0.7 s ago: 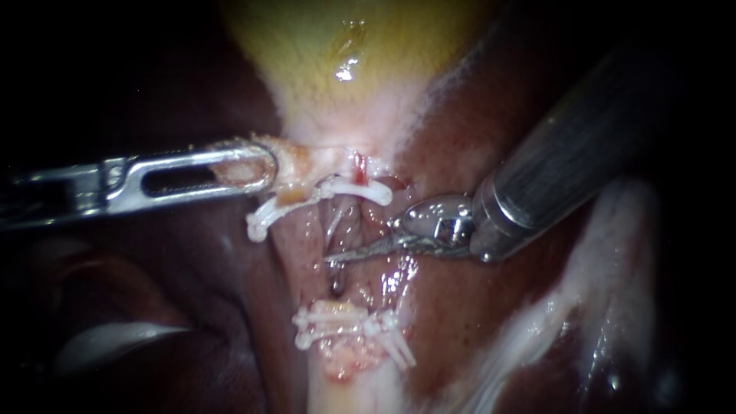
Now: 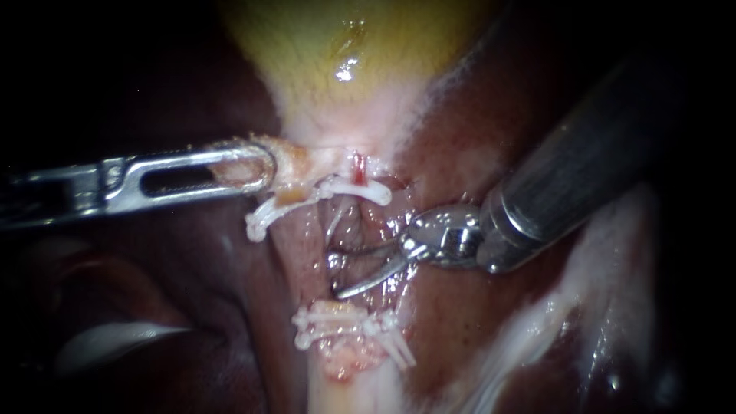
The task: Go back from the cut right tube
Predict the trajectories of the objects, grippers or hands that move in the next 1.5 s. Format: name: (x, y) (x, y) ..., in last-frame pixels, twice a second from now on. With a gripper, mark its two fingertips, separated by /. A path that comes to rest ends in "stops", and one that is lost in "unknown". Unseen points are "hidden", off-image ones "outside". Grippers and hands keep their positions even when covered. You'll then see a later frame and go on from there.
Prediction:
right gripper: (330, 255)/(337, 296) (339, 255)/(344, 305) (403, 218)/(407, 278) (451, 203)/(455, 268)

